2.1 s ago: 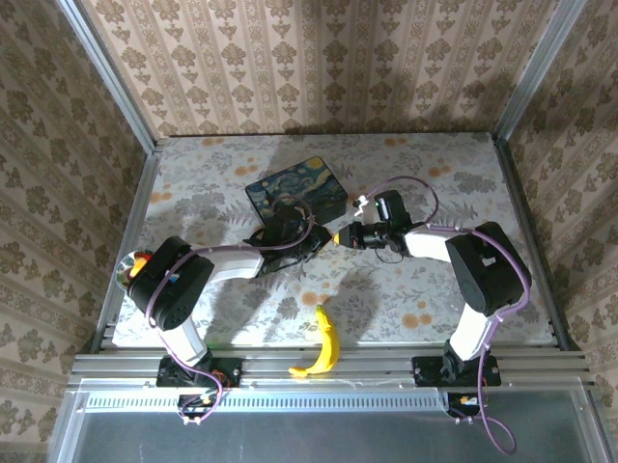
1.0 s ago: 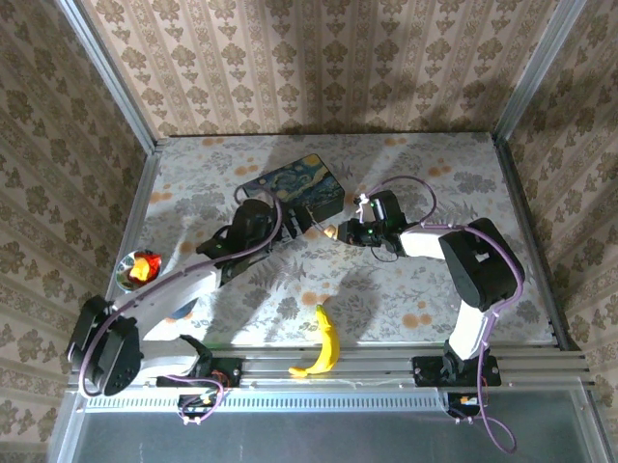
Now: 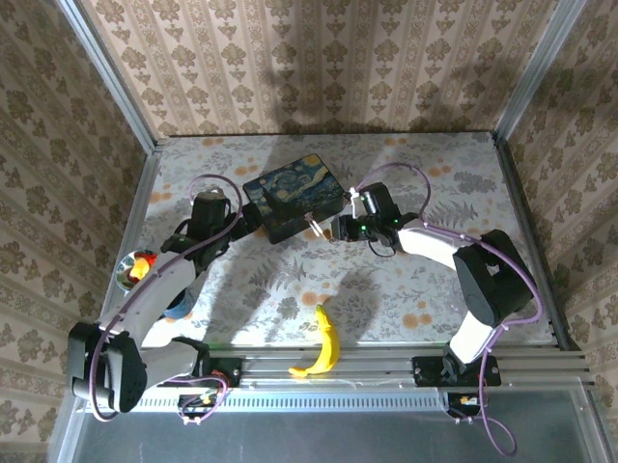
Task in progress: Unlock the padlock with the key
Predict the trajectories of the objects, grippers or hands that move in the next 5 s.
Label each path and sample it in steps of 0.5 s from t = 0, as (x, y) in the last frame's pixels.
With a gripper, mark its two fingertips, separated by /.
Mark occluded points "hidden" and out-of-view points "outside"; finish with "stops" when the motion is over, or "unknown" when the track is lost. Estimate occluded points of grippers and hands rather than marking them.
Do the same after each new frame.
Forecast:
Starry Night tin box: (294, 197) (294, 197) (294, 197) (294, 197) (295, 196) (295, 196) (295, 196) (295, 195) (298, 197) (302, 199) (314, 207)
brass padlock: (323, 231) (322, 231) (322, 231) (322, 231) (322, 231) (322, 231) (322, 231) (322, 232) (323, 235) (325, 238) (335, 244)
robot's left gripper: (224, 228)/(253, 214) (228, 230)/(258, 217) (231, 231)/(260, 218) (231, 233)/(260, 220) (232, 231)/(261, 219) (232, 231)/(261, 218) (232, 231)/(261, 218) (232, 232)/(261, 220) (235, 237)/(264, 224) (232, 224)/(262, 211) (238, 222)/(270, 212)
robot's right gripper: (333, 229)/(342, 228) (324, 224)/(333, 223) (321, 227)/(329, 225) (319, 229)/(328, 227) (317, 227)/(325, 224) (317, 228)/(326, 225) (322, 234)/(333, 230) (324, 234)/(331, 231) (324, 237)/(331, 235) (326, 241)/(333, 241) (335, 251)/(342, 251)

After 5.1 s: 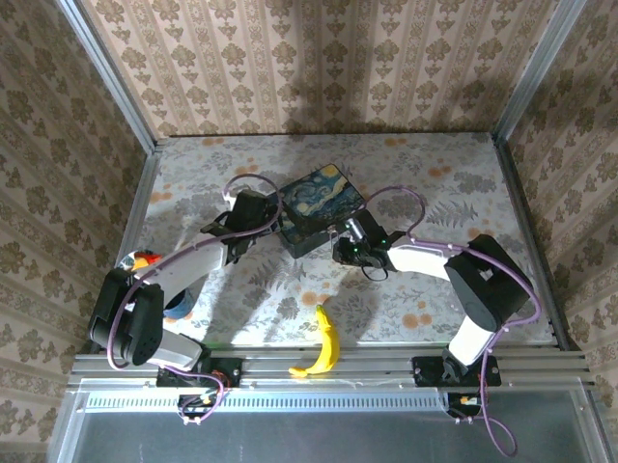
Starry Night tin box: (317, 209) (324, 214) (326, 215) (327, 214) (327, 214) (327, 213) (328, 212) (331, 210) stops
brass padlock: (337, 246) (347, 252) (349, 252) (350, 252) (350, 251) (350, 249) (350, 248) (351, 247) stops
robot's left gripper: (239, 224)/(271, 214) (245, 228)/(278, 220) (249, 233)/(281, 226) (251, 233)/(283, 225) (252, 234)/(284, 225) (254, 233)/(286, 225) (261, 236)/(295, 232) (270, 234)/(303, 230) stops
robot's right gripper: (338, 253)/(345, 254) (345, 258)/(353, 260) (347, 258)/(354, 260) (346, 257)/(353, 260) (345, 256)/(352, 260) (345, 253)/(351, 257) (345, 253)/(351, 257) (345, 251)/(352, 255) (347, 248)/(353, 252) stops

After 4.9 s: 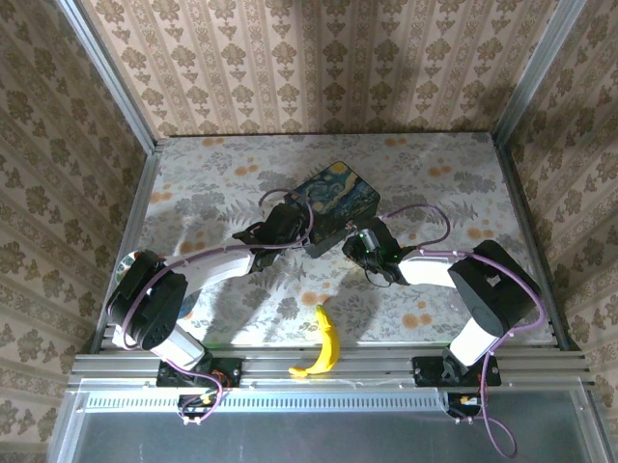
Starry Night tin box: (332, 208) (330, 206) (328, 205) (328, 203) (327, 202) (326, 200) (331, 206) (335, 213) (340, 219) (338, 218) (334, 216)
brass padlock: (352, 243) (352, 240) (352, 235) (354, 232) (355, 230) (357, 226) (361, 230) (366, 234) (370, 238) (373, 230) (386, 222)
robot's left gripper: (273, 234)/(303, 229) (273, 234)/(304, 228) (274, 234)/(304, 228) (274, 234)/(305, 227) (275, 234)/(305, 228) (276, 234)/(306, 228) (263, 256)/(293, 251) (272, 203)/(307, 198) (295, 208)/(328, 212) stops
robot's right gripper: (349, 246)/(355, 250) (349, 242)/(355, 247) (349, 237)/(354, 241) (351, 233)/(357, 237) (354, 231)/(359, 235) (355, 226)/(361, 230) (361, 210)/(366, 214) (363, 219)/(368, 223) (366, 237)/(371, 241) (371, 227)/(376, 231) (383, 219)/(388, 223)

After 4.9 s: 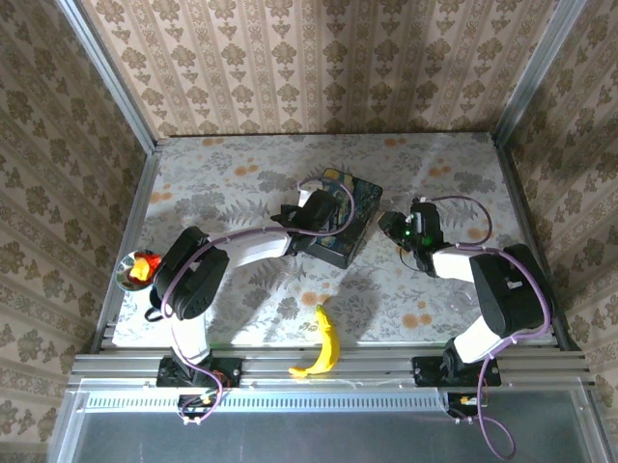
Starry Night tin box: (337, 217) (324, 212) (319, 211) (318, 210) (318, 210) (322, 206) (323, 207) (323, 210) stops
brass padlock: (383, 220) (395, 229) (394, 238) stops
robot's left gripper: (293, 211)/(326, 213) (282, 204)/(313, 205) (261, 198)/(295, 193) (251, 232)/(282, 221) (269, 239)/(295, 228) (285, 233)/(301, 223) (280, 207)/(295, 198) (277, 211)/(296, 198) (207, 217)/(241, 211) (172, 225)/(209, 222) (194, 229)/(227, 232)
robot's right gripper: (382, 219)/(386, 223) (390, 229)/(396, 232) (394, 246)/(401, 248) (386, 219)/(405, 221) (353, 167)/(368, 168) (350, 178)/(357, 180) (360, 202)/(368, 204) (359, 217)/(378, 223) (411, 212)/(447, 219) (428, 224)/(464, 229) (424, 214)/(459, 218)

